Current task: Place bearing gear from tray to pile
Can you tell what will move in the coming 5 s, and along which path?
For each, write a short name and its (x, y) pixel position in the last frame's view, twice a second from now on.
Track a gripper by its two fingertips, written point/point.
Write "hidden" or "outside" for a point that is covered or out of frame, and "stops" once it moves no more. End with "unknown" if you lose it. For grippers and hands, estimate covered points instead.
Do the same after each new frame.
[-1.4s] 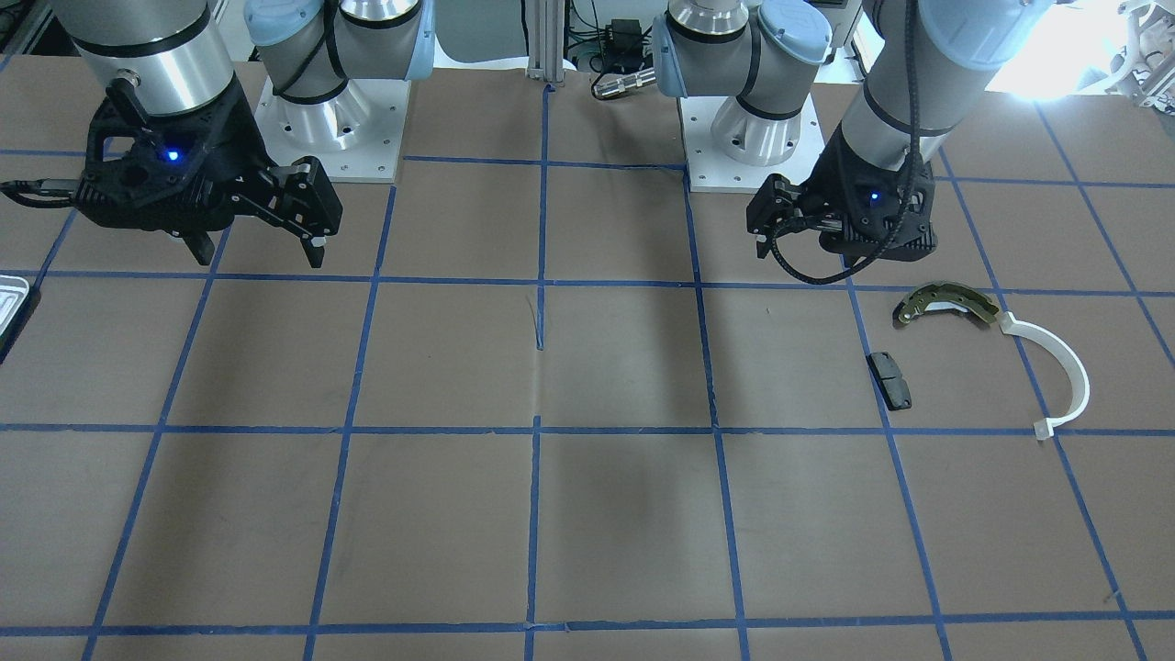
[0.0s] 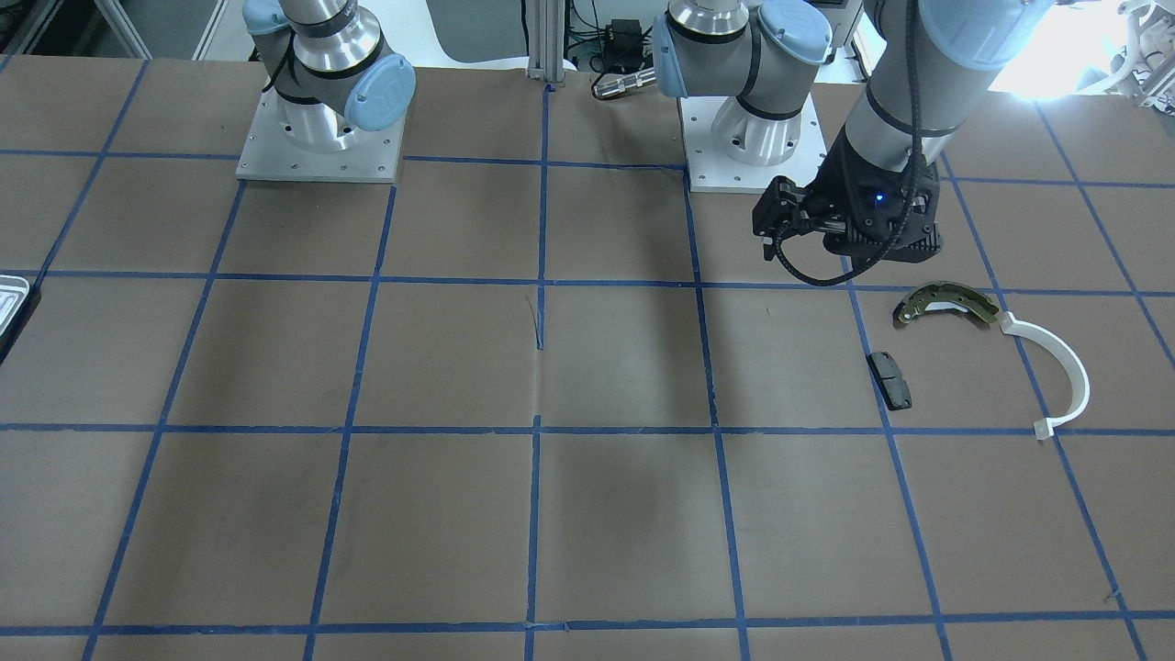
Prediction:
robot's left gripper: (848, 265)/(768, 257) (848, 267)/(769, 259) (849, 269)/(769, 261) (848, 270)/(768, 262) (846, 270)/(767, 262) (845, 272)/(766, 264) (846, 275)/(767, 267) (848, 276)/(769, 268) (851, 275)/(771, 267) (853, 282)/(773, 275) (852, 291)/(771, 284)
robot's right gripper: outside outside outside outside outside outside outside outside (233, 412)/(222, 412) (488, 378)/(478, 377) (569, 361)/(553, 360)

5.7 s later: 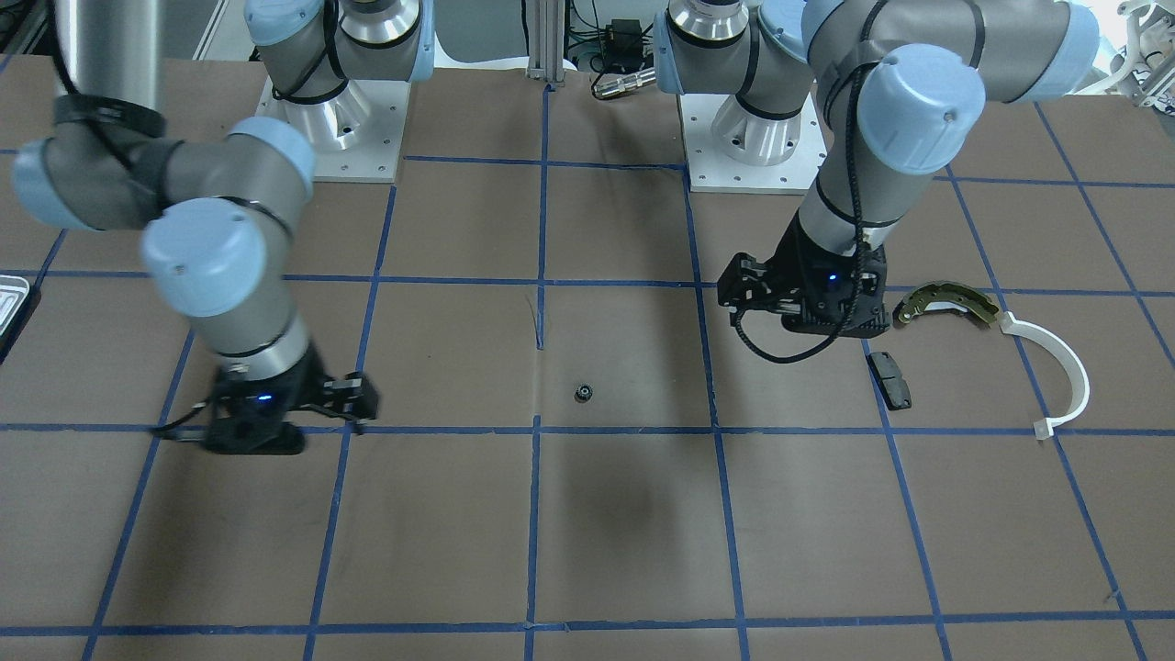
robot's left gripper: (811, 327)/(736, 321) (706, 368)/(635, 359) (643, 397)/(577, 384) (618, 402)/(557, 387) (608, 399)/(557, 387) (602, 397)/(566, 388) (596, 398)/(580, 394) (674, 415)/(657, 412) (867, 417)/(848, 415) (977, 393)/(961, 391) (970, 380)/(955, 379)
robot's right gripper: (367, 424)/(291, 423) (57, 413)/outside outside outside outside outside outside outside (142, 456)/(121, 456) (459, 414)/(440, 413) (586, 384)/(570, 383)

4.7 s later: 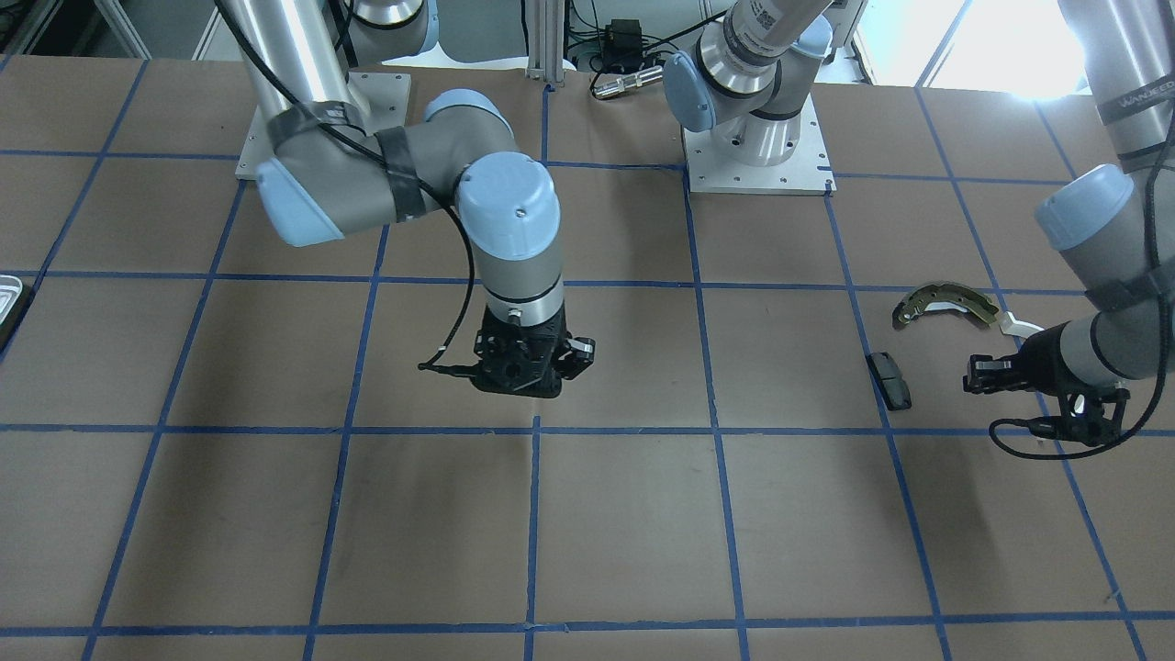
robot's left gripper: (982, 386)/(966, 385) (960, 377)/(945, 376) (953, 378)/(938, 377) (988, 393)/(931, 388) (912, 418)/(844, 415) (745, 414)/(675, 401) (651, 408)/(586, 393) (627, 398)/(566, 382) (620, 394)/(575, 382) (606, 392)/(589, 387) (637, 400)/(621, 397)
robot's right gripper: (547, 386)/(529, 384) (596, 388)/(571, 386) (488, 421)/(416, 424) (349, 370)/(260, 373) (316, 330)/(219, 331) (313, 318)/(214, 319) (292, 318)/(192, 316) (279, 317)/(179, 314) stops

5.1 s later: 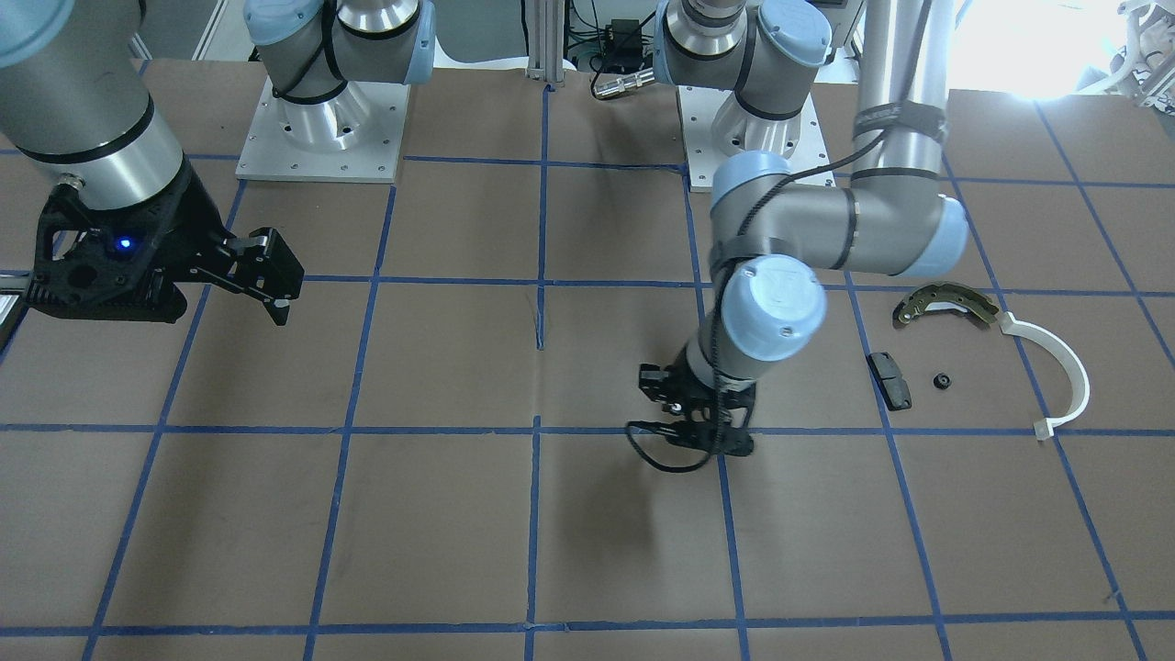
robot's left gripper: (682, 408)/(665, 405) (883, 412)/(867, 411) (966, 391)/(952, 389) (977, 385)/(964, 383) (978, 380)/(966, 378) (969, 375)/(957, 373) (978, 377)/(954, 374) (999, 398)/(940, 397) (931, 387)/(852, 378) (846, 319)/(761, 302) (825, 299)/(742, 283)
robot's right gripper: (279, 316)/(179, 313) (279, 316)/(179, 313) (279, 316)/(179, 313) (280, 316)/(181, 313) (281, 316)/(182, 312) (279, 314)/(178, 310) (310, 304)/(211, 299) (315, 303)/(217, 297) (313, 301)/(215, 295) (307, 299)/(208, 292) (301, 300)/(202, 293)

